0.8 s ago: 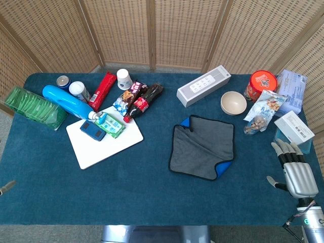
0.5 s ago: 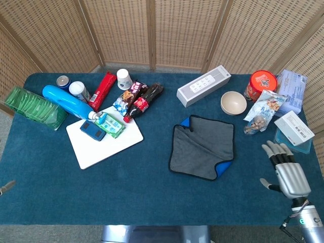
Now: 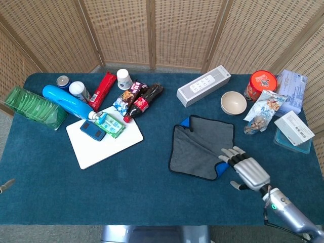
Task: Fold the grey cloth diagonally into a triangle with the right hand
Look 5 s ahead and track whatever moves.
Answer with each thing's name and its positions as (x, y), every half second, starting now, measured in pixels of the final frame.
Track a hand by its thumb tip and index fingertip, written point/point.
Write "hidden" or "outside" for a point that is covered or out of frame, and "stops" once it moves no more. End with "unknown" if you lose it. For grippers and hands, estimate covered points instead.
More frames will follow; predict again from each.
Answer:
grey cloth with blue underside: (202, 147) (202, 147) (202, 147) (202, 147) (202, 147) (202, 148) (202, 148) (201, 146) (200, 145) (198, 142) (196, 140)
right robot hand: (231, 182)/(219, 157) (222, 184)/(208, 164) (218, 182)/(207, 168) (221, 177)/(215, 170) (223, 177)/(220, 174) (225, 179)/(223, 176) (225, 177)/(223, 174) (217, 166)/(215, 162) (208, 153)/(207, 149) (197, 140)/(196, 137) (192, 131)/(191, 126)

